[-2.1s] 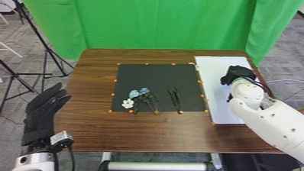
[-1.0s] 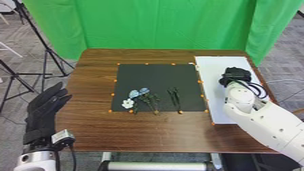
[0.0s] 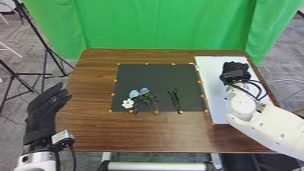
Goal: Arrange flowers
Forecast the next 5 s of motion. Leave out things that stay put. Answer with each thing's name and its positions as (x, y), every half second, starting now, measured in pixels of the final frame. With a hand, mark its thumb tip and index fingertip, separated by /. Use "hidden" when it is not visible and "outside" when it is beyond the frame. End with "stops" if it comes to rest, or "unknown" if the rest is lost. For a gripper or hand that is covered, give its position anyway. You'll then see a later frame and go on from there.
blue flower head: hidden (191, 73) (174, 78) (154, 88) (152, 90) (152, 91) (152, 93) (153, 95) stops
right robot hand: (226, 81)/(222, 78) (203, 77)/(200, 73) (176, 81)/(173, 76) (156, 90)/(152, 86) (154, 91)/(150, 86) (155, 91)/(151, 86) (156, 91)/(151, 86) (160, 88)/(154, 81) (184, 79)/(177, 76) (213, 69)/(205, 71) (240, 69)/(233, 70)

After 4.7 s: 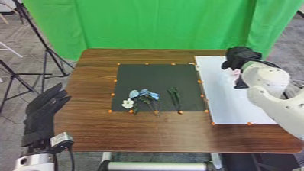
large white flower head: hidden (245, 79) (245, 79) hidden hidden hidden hidden (188, 73) (181, 77) (174, 81) (172, 84)
right robot hand: (230, 67)/(223, 67) (247, 71)/(240, 71) (247, 78)/(241, 79) (248, 84)/(243, 85) (247, 86)/(244, 86) (244, 84)/(240, 82) (217, 71)/(213, 69) (190, 75)/(187, 74) (184, 79)/(180, 78) (177, 83)/(173, 81) (174, 86)/(170, 84)

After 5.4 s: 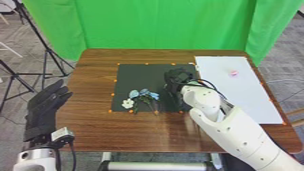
right robot hand: (172, 87)/(168, 85) (174, 85)/(168, 84) (176, 82)/(168, 83) (182, 83)/(176, 84) (182, 85)/(176, 86) (186, 83)/(179, 84) (197, 75)/(190, 76) (210, 72)/(203, 73) (225, 72)/(217, 73) (232, 75)/(225, 76) (235, 79)/(228, 81)

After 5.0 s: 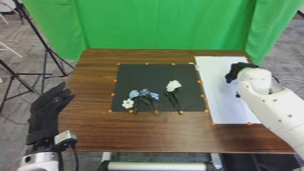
right robot hand: (235, 79)/(228, 81) (235, 80)/(231, 81) (234, 80)/(230, 80) (226, 77)/(222, 76) (214, 78)/(210, 76) (200, 90)/(196, 89) (190, 97)/(186, 95) (188, 98)/(184, 96) (188, 99)/(184, 97) (188, 99)/(183, 96) (195, 83)/(186, 81)

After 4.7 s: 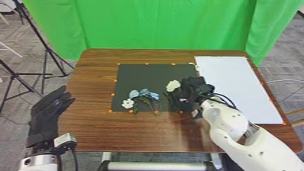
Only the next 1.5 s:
left robot hand: (59, 102)/(66, 86) (58, 103)/(65, 88) (59, 105)/(62, 89) (56, 107)/(58, 91)
right robot hand: (188, 99)/(182, 96) (203, 80)/(194, 75) (225, 90)/(220, 74) (230, 89)/(228, 76)

